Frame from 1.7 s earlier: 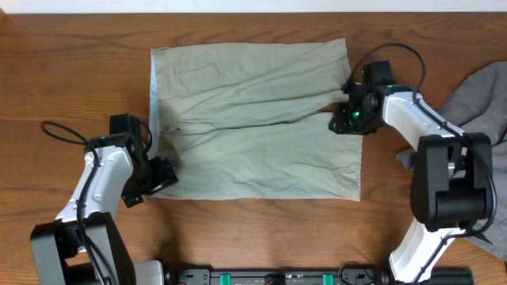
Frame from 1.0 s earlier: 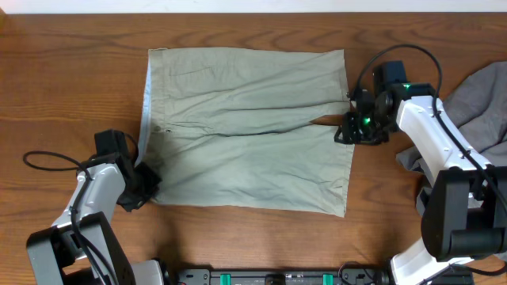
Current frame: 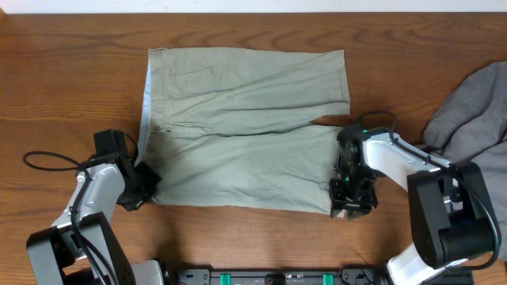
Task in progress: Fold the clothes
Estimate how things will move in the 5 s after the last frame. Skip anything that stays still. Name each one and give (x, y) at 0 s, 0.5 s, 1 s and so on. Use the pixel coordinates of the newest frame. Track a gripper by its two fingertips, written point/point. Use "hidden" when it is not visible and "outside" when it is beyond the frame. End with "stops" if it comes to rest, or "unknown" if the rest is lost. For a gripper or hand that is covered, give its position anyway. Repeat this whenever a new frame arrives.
khaki shorts: (247, 128) (244, 129) (241, 129) (239, 122) (238, 103) (238, 98) (238, 98) (236, 99) (242, 105) (254, 113) (257, 114)
robot's left gripper: (152, 192)/(153, 191) (152, 192)/(153, 192) (147, 191)/(148, 190) (139, 175)/(139, 174) (142, 97)/(143, 96) (149, 89)/(151, 87) (131, 96)/(142, 90) (195, 101)/(196, 101) (187, 119)/(187, 119) (173, 99)/(174, 99) (229, 109)/(230, 109)
robot's right gripper: (332, 216)/(346, 217) (333, 201)/(333, 201) (345, 166)/(345, 166) (342, 155)/(342, 155) (338, 81)/(338, 81) (326, 71)/(326, 71) (329, 74)/(336, 76) (301, 117)/(304, 118) (338, 127)/(338, 127) (348, 93)/(349, 93) (281, 102)/(282, 102)

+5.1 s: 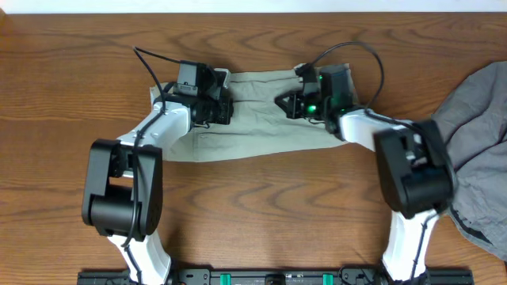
khaki shorts: (257, 114) (269, 109) (273, 108) (274, 110) (274, 112) (268, 114) (257, 118) (237, 117) (203, 111) (208, 106) (223, 107)
robot's left gripper: (231, 109)/(232, 109) (208, 113)/(209, 113) (166, 124)/(178, 122) (166, 122)/(183, 111) (188, 116)/(196, 108) (192, 123)/(193, 122) (170, 115)/(171, 114) (181, 110)/(182, 109) (130, 94)/(131, 94) (167, 84)/(167, 84) (203, 92)/(204, 92)
robot's right gripper: (275, 99)/(276, 99) (306, 85)/(306, 85) (333, 85)/(333, 85) (326, 97)/(326, 97) (325, 107)/(325, 107) (325, 113)/(325, 113) (360, 82)/(360, 82) (366, 97)/(366, 97) (338, 112)/(338, 112) (336, 114)/(336, 114) (328, 116)/(328, 116)

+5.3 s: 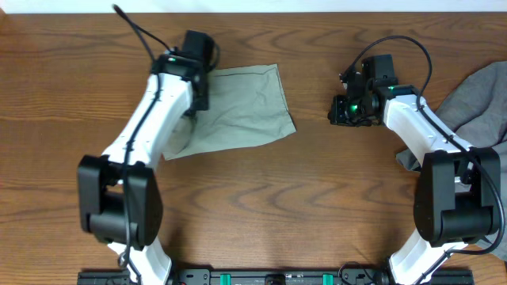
khaki shorts: (220, 108) (204, 110) (189, 112) (189, 114) (203, 116) (201, 124) (196, 126) (190, 125) (185, 125) (200, 124) (214, 122)
robot's left gripper: (184, 103)/(185, 103) (87, 95)/(88, 95) (110, 84)/(111, 84) (171, 96)/(172, 96) (202, 105)/(203, 105) (185, 113)/(186, 113) (70, 117)/(71, 117) (88, 93)/(89, 93) (170, 109)/(171, 109) (195, 105)/(200, 105) (223, 111)/(239, 110)

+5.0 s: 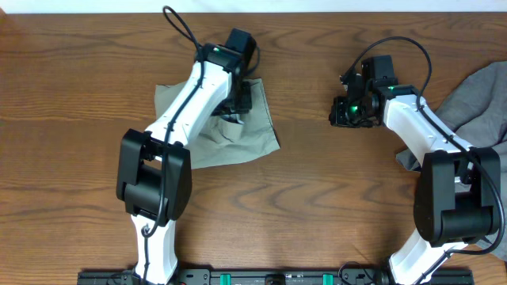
khaki shorts: (214, 122) (215, 122) (215, 122) (215, 122) (215, 122) (215, 122) (215, 122) (215, 122) (218, 122) (237, 120) (237, 120)
robot's left gripper: (223, 111)/(239, 110) (237, 116)/(254, 115) (225, 114)/(234, 113) (216, 113)/(239, 111) (240, 112)/(253, 113) (254, 128)/(263, 129) (264, 125)/(278, 127) (158, 94)/(172, 89) (176, 132)/(188, 127) (176, 132)/(188, 127) (198, 107)/(203, 106)
robot's right gripper: (330, 118)/(330, 118) (329, 117)/(329, 117) (270, 121)/(280, 117) (282, 119)/(292, 118) (301, 116)/(311, 116) (314, 116)/(322, 116) (310, 114)/(313, 114) (258, 109)/(258, 109) (232, 146)/(232, 146) (279, 128)/(279, 128) (250, 98)/(250, 98)

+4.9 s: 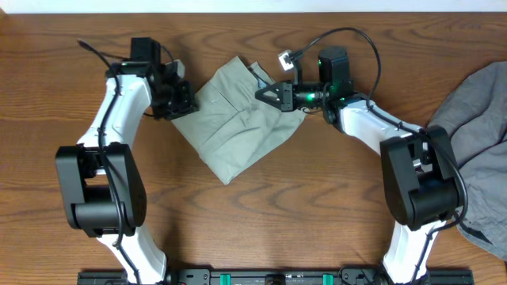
khaki shorts: (237, 120) (237, 120) (239, 120) (238, 120) (251, 120) stops
robot's left gripper: (192, 110)/(199, 108) (204, 132)/(209, 131) (203, 130)/(208, 130) (212, 107)/(220, 106) (206, 121)/(217, 119) (200, 124)/(212, 123) (205, 125)/(216, 124) (203, 128)/(215, 127) (182, 129)/(198, 122) (187, 150)/(204, 130) (218, 158)/(230, 135)
robot's right gripper: (256, 96)/(256, 96) (264, 134)/(264, 134) (302, 116)/(302, 116) (264, 101)/(264, 101) (293, 119)/(293, 119) (265, 111)/(265, 111) (250, 156)/(250, 156) (295, 152)/(295, 152) (286, 131)/(287, 131) (280, 111)/(280, 111) (278, 114)/(278, 114)

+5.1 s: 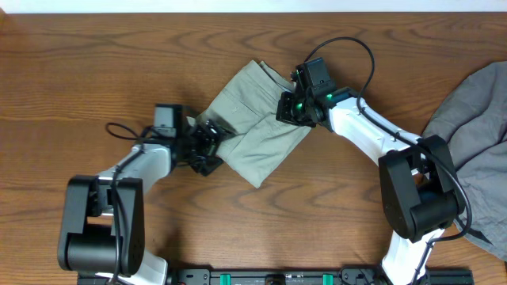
khaki shorts: (254, 122) (256, 120) (206, 105) (124, 105) stops
robot's left gripper: (224, 160)/(237, 136) (230, 148)/(231, 147) (174, 126)/(174, 126) (117, 145)/(117, 144) (118, 160)/(129, 129) (98, 128)/(133, 117) (119, 121)/(162, 123) (122, 122)/(163, 122) stops
robot's right gripper: (278, 114)/(278, 114) (278, 113)/(278, 113) (288, 90)/(288, 90) (293, 87)/(293, 87) (292, 90)/(299, 90) (333, 64)/(349, 64) (334, 64)/(372, 57) (333, 73)/(369, 67) (385, 89)/(437, 88) (372, 154)/(415, 154) (364, 161)/(406, 160)

